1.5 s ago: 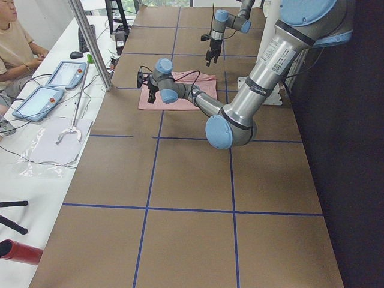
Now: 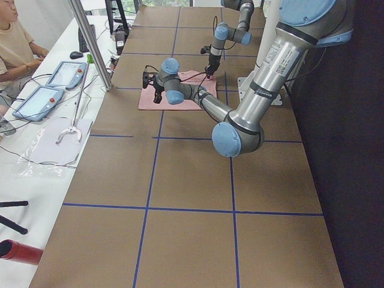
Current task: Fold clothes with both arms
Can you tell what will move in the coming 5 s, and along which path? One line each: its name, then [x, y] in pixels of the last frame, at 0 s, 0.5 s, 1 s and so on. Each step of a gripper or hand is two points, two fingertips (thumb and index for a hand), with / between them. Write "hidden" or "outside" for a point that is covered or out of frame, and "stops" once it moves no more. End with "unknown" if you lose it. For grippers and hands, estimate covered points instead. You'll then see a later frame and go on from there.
hand on the left: [42, 59]/[45, 60] [42, 59]/[45, 60] [42, 59]/[45, 60] [39, 53]/[43, 55] [33, 41]/[39, 43] [27, 30]/[36, 32] [25, 26]/[34, 27] [27, 30]/[32, 28] [25, 32]/[30, 30] stops

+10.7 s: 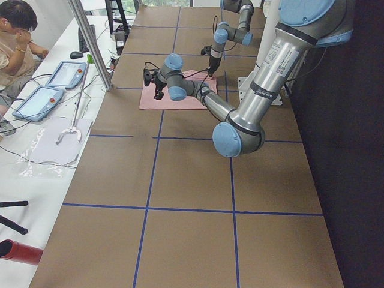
hand on the left: [19, 32]/[23, 29] [18, 32]/[22, 28] [18, 31]/[21, 28] [17, 32]/[21, 28] [18, 33]/[22, 29] [20, 34]/[26, 31] [27, 34]/[33, 31] [30, 34]/[36, 31] [28, 35]/[33, 31] stops
robot's left gripper: [155, 98]/[153, 84] [177, 96]/[173, 82] [207, 101]/[201, 89] [216, 108]/[210, 99] [218, 109]/[213, 101] [220, 110]/[215, 102] [221, 110]/[218, 104] [219, 106]/[219, 106] [220, 96]/[220, 96] [204, 80]/[204, 80] [176, 83]/[176, 83]
robot's right gripper: [211, 78]/[211, 77] [211, 76]/[211, 76] [210, 76]/[210, 76] [210, 75]/[210, 75] [209, 75]/[210, 75] [209, 75]/[210, 75] [209, 75]/[210, 75] [209, 75]/[209, 75] [210, 72]/[210, 72] [204, 61]/[204, 61] [179, 61]/[180, 60]

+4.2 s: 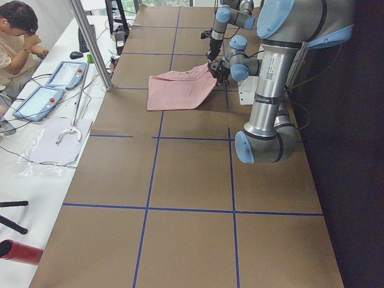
pink shirt: [181, 89] [175, 90] [170, 90] [167, 91] stops
hand on the left: [26, 35]/[32, 32] [26, 34]/[31, 31] [25, 32]/[30, 29] [26, 33]/[31, 31] [27, 35]/[32, 35] [28, 37]/[34, 38] [32, 43]/[38, 44] [37, 50]/[42, 51] [41, 56]/[46, 58] stops
robot's left gripper: [218, 87]/[218, 87] [188, 79]/[188, 79] [168, 88]/[168, 88] [157, 95]/[157, 95] [137, 109]/[138, 103] [133, 114]/[137, 102] [120, 135]/[129, 121] [116, 158]/[127, 140] [145, 192]/[154, 172] [158, 196]/[164, 176] [160, 189]/[166, 170]
robot's right gripper: [211, 66]/[211, 66] [192, 59]/[193, 59] [169, 64]/[169, 64] [158, 69]/[158, 69] [145, 69]/[149, 67] [141, 53]/[149, 49] [147, 22]/[152, 19] [163, 2]/outside [177, 5]/[178, 0] [183, 9]/[183, 4] [183, 10]/[183, 5]

